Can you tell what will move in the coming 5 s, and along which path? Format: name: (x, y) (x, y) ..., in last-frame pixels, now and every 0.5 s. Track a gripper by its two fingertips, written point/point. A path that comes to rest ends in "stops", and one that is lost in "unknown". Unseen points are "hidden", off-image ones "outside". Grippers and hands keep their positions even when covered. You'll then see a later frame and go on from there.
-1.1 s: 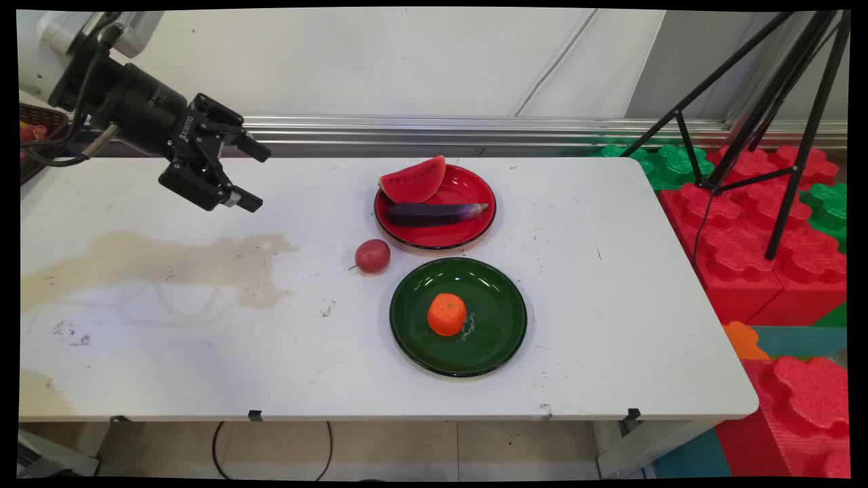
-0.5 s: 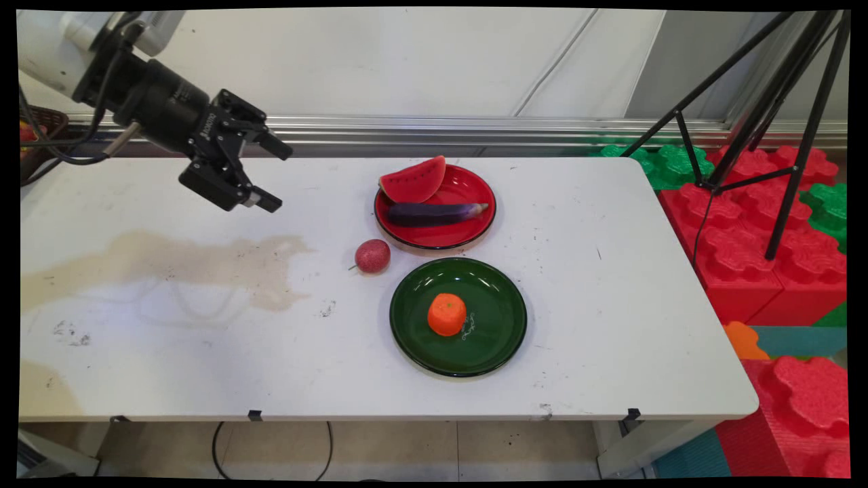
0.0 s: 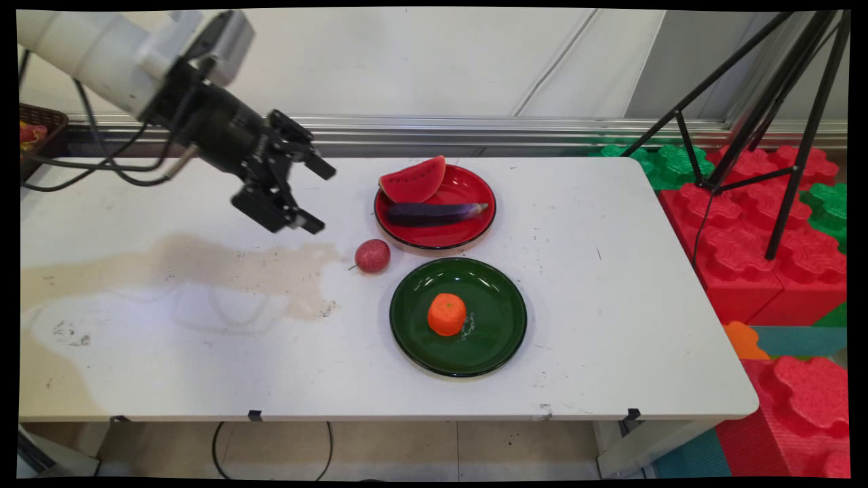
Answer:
orange tangerine: (446, 314) (446, 314) (446, 314) (446, 314) (446, 314) (446, 314) (447, 315) (449, 315) (451, 311) (448, 296) (434, 272)
black two-finger gripper: (321, 228)/(332, 174) (357, 260)/(367, 207) (391, 293)/(400, 241) (408, 317)/(418, 265) (423, 328)/(432, 278) (431, 333)/(441, 284) (439, 334)/(449, 289) (446, 330)/(452, 297) (449, 325)/(454, 294) (447, 311)/(452, 278) (433, 288)/(438, 255)

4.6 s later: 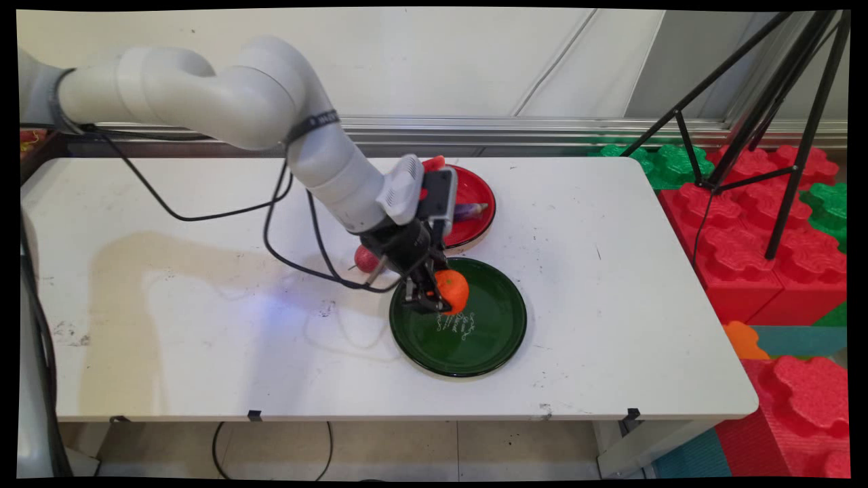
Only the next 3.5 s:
orange tangerine: (448, 293) (431, 267) (395, 264) (355, 267) (315, 271) (301, 285) (303, 297) (305, 304)
black two-finger gripper: (446, 308)/(452, 275) (429, 283)/(435, 250) (394, 280)/(399, 248) (353, 284)/(359, 251) (313, 287)/(319, 254) (300, 302)/(305, 269) (300, 310)/(307, 276) (301, 314)/(308, 278)

